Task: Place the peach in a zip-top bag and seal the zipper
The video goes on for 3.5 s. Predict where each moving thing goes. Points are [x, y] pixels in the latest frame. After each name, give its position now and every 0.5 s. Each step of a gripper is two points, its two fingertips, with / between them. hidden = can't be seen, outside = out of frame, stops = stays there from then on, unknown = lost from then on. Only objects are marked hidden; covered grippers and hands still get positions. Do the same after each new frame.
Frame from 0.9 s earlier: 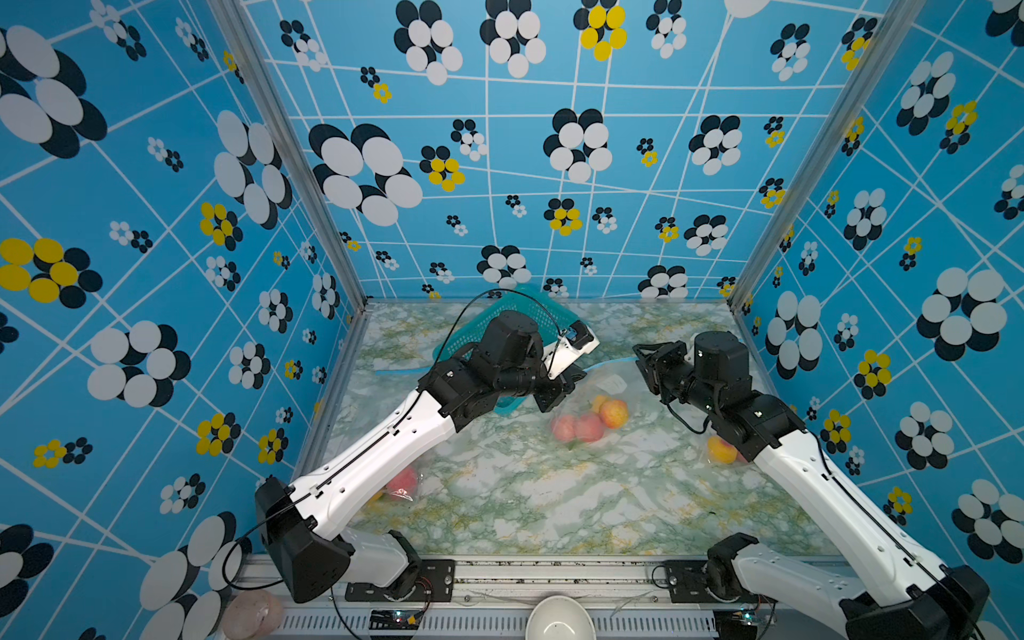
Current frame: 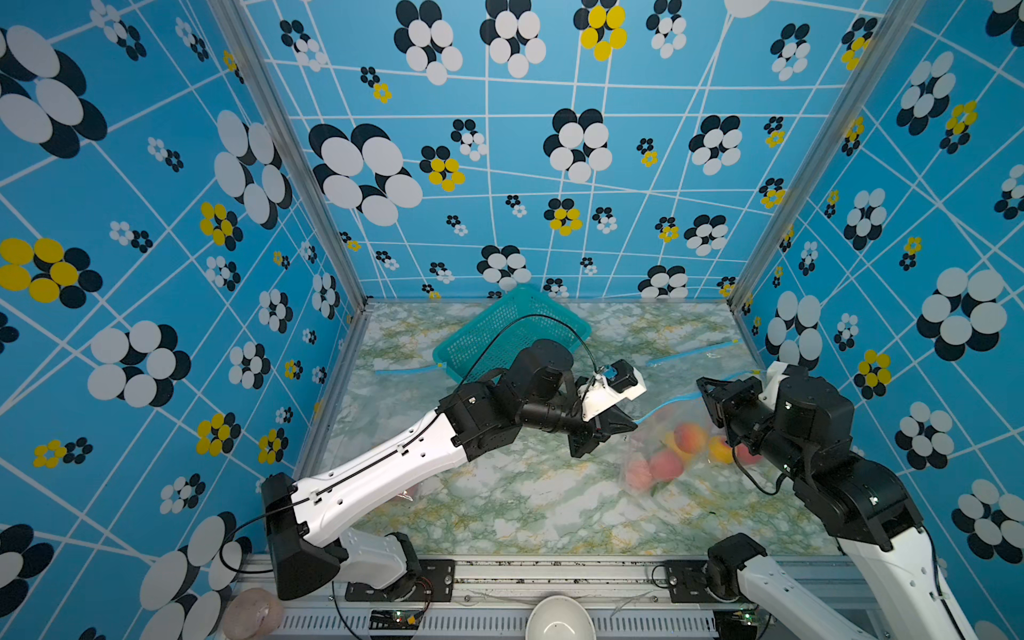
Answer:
clear zip-top bag of peaches: [672, 445] [659, 437] [646, 429] [632, 421] stops
left gripper: [637, 424]/[634, 427] [610, 402]/[606, 405] [586, 381]/[581, 384] [564, 362]/[556, 374] [504, 354]/[500, 376] [447, 384]/[446, 406] stops
right gripper: [699, 382]/[704, 395] [663, 370]/[667, 379] [629, 358]/[632, 363] [632, 329]/[638, 349] [655, 341]/[652, 361] [667, 381]/[663, 404] stops

